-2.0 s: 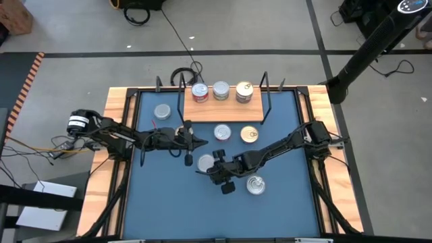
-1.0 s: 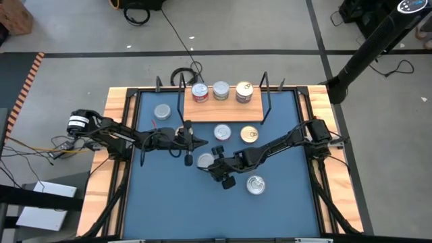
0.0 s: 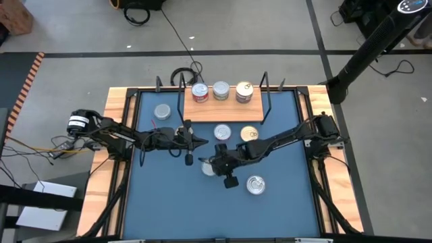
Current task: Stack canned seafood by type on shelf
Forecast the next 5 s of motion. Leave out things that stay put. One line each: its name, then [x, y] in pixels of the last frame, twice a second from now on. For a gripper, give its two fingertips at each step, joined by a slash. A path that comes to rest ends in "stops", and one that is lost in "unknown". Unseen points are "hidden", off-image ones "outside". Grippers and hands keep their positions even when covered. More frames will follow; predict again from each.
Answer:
robot's left gripper: [208, 142]/[208, 142] [208, 142]/[208, 142] [208, 142]/[208, 142] [208, 142]/[208, 142] [207, 144]/[207, 144] [208, 148]/[208, 148] [209, 149]/[209, 149] [210, 151]/[210, 151] stops
robot's right gripper: [215, 172]/[215, 171] [218, 173]/[216, 169] [218, 170]/[217, 170] [216, 173]/[216, 173] [218, 176]/[217, 174] [219, 183]/[219, 183] [216, 178]/[216, 178] [214, 174]/[214, 174] [213, 168]/[213, 167] [213, 166]/[213, 165] [218, 169]/[218, 169]

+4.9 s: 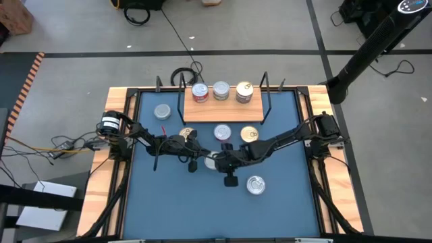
short silver can: [213, 160] [211, 157] [211, 155] [211, 154] [210, 153] [211, 154] [216, 163] [221, 170] [220, 169] [219, 167] [217, 166]
robot's left gripper: [210, 153]/[210, 153] [210, 153]/[210, 153] [212, 148]/[212, 148] [210, 142]/[210, 142] [210, 146]/[210, 146] [209, 144]/[209, 144] [209, 143]/[209, 143] [213, 151]/[213, 151] [220, 154]/[220, 154] [220, 158]/[220, 158] [220, 159]/[220, 159]
robot's right gripper: [218, 169]/[218, 169] [217, 162]/[217, 161] [215, 164]/[215, 164] [214, 169]/[214, 168] [214, 161]/[214, 161] [212, 154]/[212, 153] [214, 159]/[214, 159] [225, 174]/[225, 174] [228, 181]/[227, 181] [226, 177]/[226, 177] [223, 173]/[223, 173]

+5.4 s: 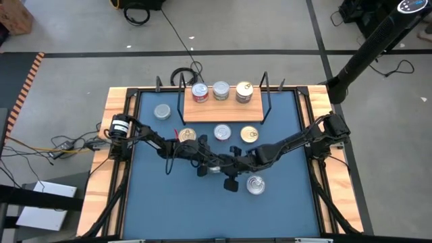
short silver can: [215, 164] [215, 164] [214, 164] [213, 164] [214, 164] [214, 161] [214, 153] [214, 141] [216, 124] [218, 113] [217, 111]
robot's left gripper: [219, 159]/[219, 159] [219, 163]/[219, 163] [219, 163]/[219, 163] [218, 163]/[218, 163] [218, 162]/[218, 162] [212, 160]/[212, 160] [204, 151]/[204, 151] stops
robot's right gripper: [221, 169]/[221, 169] [218, 166]/[219, 165] [220, 167]/[220, 161] [219, 173]/[218, 160] [218, 169]/[217, 162] [218, 165]/[217, 158] [216, 146]/[215, 140] [218, 145]/[217, 139] [220, 126]/[219, 120] [222, 114]/[222, 109] [223, 117]/[223, 106]

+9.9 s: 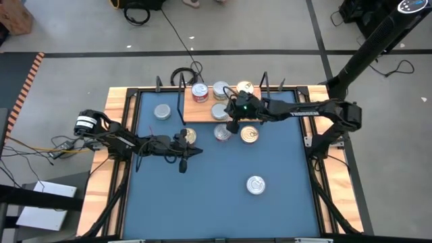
gold pull-tab can: [187, 136] [187, 136] [187, 136] [187, 136] [187, 135] [195, 151] [197, 155] [197, 157] [201, 158] [210, 161] [216, 161]
robot's left gripper: [203, 151]/[203, 151] [206, 158]/[206, 158] [192, 149]/[193, 150] [189, 143]/[190, 148] [189, 142]/[189, 143] [198, 154]/[198, 154] [204, 158]/[204, 158] [188, 150]/[188, 150] [191, 157]/[191, 157] [202, 164]/[202, 164] [208, 167]/[208, 167]
robot's right gripper: [224, 111]/[224, 111] [225, 144]/[225, 144] [242, 158]/[242, 158] [243, 158]/[244, 158] [243, 158]/[243, 158] [243, 158]/[243, 158] [243, 161]/[243, 161] [237, 165]/[237, 164] [222, 164]/[222, 163] [219, 168]/[219, 163] [221, 172]/[220, 167]

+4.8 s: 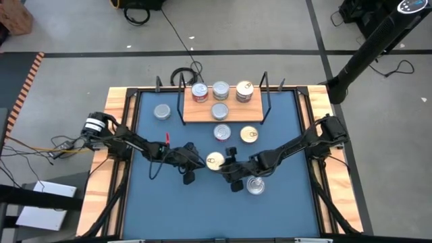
robot's left gripper: [205, 166]/[205, 166] [209, 167]/[209, 167] [207, 166]/[207, 166] [208, 165]/[208, 165] [207, 166]/[207, 166] [201, 162]/[201, 162] [197, 161]/[197, 161] stops

